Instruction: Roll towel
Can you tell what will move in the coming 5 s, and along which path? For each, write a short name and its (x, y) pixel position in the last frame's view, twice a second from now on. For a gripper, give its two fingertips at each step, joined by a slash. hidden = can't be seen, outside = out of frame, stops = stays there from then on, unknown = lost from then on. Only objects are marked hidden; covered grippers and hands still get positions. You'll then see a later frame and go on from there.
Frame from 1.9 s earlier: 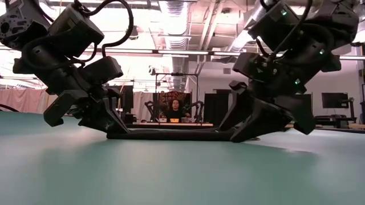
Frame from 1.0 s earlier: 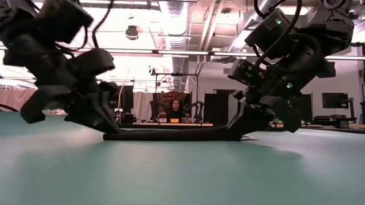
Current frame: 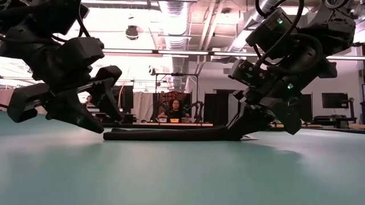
black towel: (172, 134) (172, 134) (176, 134) (186, 130) (193, 127) (197, 126) (204, 123) (207, 128) (211, 130) (216, 131) (226, 129)
robot's left gripper: (121, 118)/(104, 129) (126, 137)/(111, 149) (116, 146)/(113, 149) (127, 127)/(127, 127) (135, 125)/(135, 125) (147, 113)/(147, 113) (153, 112)/(153, 112) (152, 124)/(152, 124) (157, 126)/(157, 126) (164, 132)/(164, 132) (167, 148)/(167, 148)
robot's right gripper: (233, 160)/(232, 158) (233, 160)/(232, 158) (233, 159)/(232, 158) (244, 137)/(243, 137) (239, 128)/(239, 128) (230, 116)/(230, 117) (248, 123)/(249, 123) (251, 126)/(252, 126) (259, 134)/(260, 134) (261, 135)/(262, 135) (261, 130)/(263, 131)

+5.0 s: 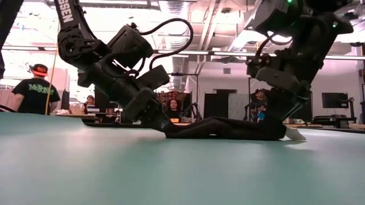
robot's left gripper: (167, 148)/(167, 148) (165, 149)/(165, 149) (166, 149)/(166, 149) (165, 150)/(165, 150) (157, 139)/(157, 140) (176, 102)/(175, 103) (185, 132)/(185, 132) (177, 143)/(177, 143) (176, 144)/(176, 144) (176, 145)/(176, 145) (181, 107)/(181, 107)
robot's right gripper: (261, 130)/(263, 131) (276, 128)/(280, 126) (260, 81)/(263, 82) (260, 124)/(260, 121) (268, 142)/(270, 139) (268, 145)/(269, 142) (267, 146)/(269, 143) (265, 117)/(266, 114) (260, 103)/(259, 97) (268, 135)/(268, 131) (267, 147)/(267, 142)

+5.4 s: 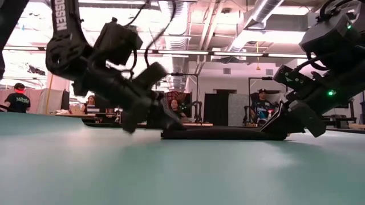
black towel: (224, 133) (224, 132) (224, 132) (220, 132) (220, 130) (219, 131) (216, 133) (207, 133) (197, 134) stops
robot's left gripper: (186, 126)/(186, 126) (175, 144)/(175, 144) (173, 147)/(173, 147) (173, 148)/(173, 148) (167, 156)/(167, 156) (167, 156)/(167, 156) (167, 155)/(167, 155) (136, 134)/(136, 134) (168, 100)/(168, 100) (173, 132)/(173, 132) (165, 146)/(165, 146)
robot's right gripper: (267, 147)/(267, 142) (255, 112)/(256, 107) (260, 123)/(254, 112) (261, 151)/(257, 138) (259, 117)/(256, 108) (256, 113)/(252, 106) (256, 138)/(256, 137) (255, 144)/(255, 144) (238, 128)/(239, 128) (238, 128)/(239, 128) (235, 108)/(237, 105)

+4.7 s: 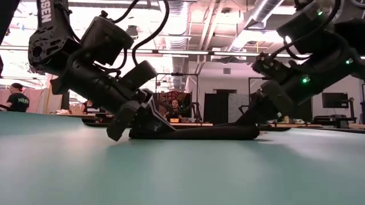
black towel: (194, 133) (196, 132) (195, 134) (179, 134) (182, 134) stops
robot's left gripper: (169, 139)/(169, 139) (163, 150)/(163, 150) (159, 157)/(159, 157) (138, 149)/(138, 149) (168, 95)/(168, 95) (180, 137)/(180, 137) (174, 149)/(174, 149) (173, 150)/(173, 150) (173, 150)/(173, 150) (171, 154)/(171, 154) (173, 150)/(173, 150)
robot's right gripper: (237, 123)/(238, 122) (239, 106)/(236, 99) (235, 132)/(235, 132) (235, 155)/(235, 155) (235, 153)/(235, 152) (236, 153)/(236, 152) (236, 108)/(235, 104) (241, 127)/(231, 114) (244, 141)/(233, 126) (245, 167)/(239, 155) (243, 161)/(242, 157)

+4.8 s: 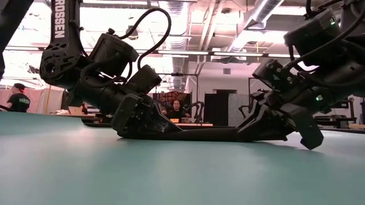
black towel: (186, 135) (182, 134) (187, 133) (188, 133) (192, 132) (196, 130) (200, 129) (203, 127) stops
robot's left gripper: (170, 155)/(170, 155) (180, 130)/(180, 130) (164, 125)/(164, 125) (158, 133)/(158, 133) (154, 137)/(154, 137) (150, 141)/(150, 141) (143, 122)/(143, 122) (155, 83)/(155, 83) (161, 107)/(161, 107) (166, 101)/(166, 101) (162, 106)/(162, 106)
robot's right gripper: (244, 162)/(242, 156) (244, 161)/(243, 158) (244, 162)/(244, 159) (245, 161)/(244, 159) (242, 135)/(243, 137) (240, 124)/(242, 128) (247, 135)/(250, 138) (249, 136)/(252, 139) (251, 136)/(254, 139) (244, 127)/(247, 131) (242, 123)/(245, 127)

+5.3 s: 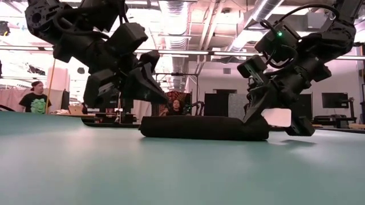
robot's left gripper: (167, 100)/(167, 100) (166, 102)/(166, 102) (170, 116)/(170, 116) (185, 114)/(185, 114) (184, 115)/(184, 115) (184, 115)/(184, 115) (182, 118)/(182, 118) (183, 139)/(183, 139) (175, 145)/(175, 145) (172, 149)/(172, 149) (172, 149)/(172, 149)
robot's right gripper: (241, 121)/(244, 125) (240, 113)/(243, 118) (239, 111)/(242, 115) (238, 111)/(240, 115) (240, 115)/(242, 119) (238, 118)/(241, 121) (240, 121)/(243, 124) (241, 122)/(244, 125) (241, 125)/(246, 132) (246, 132)/(252, 138) (254, 116)/(259, 120)

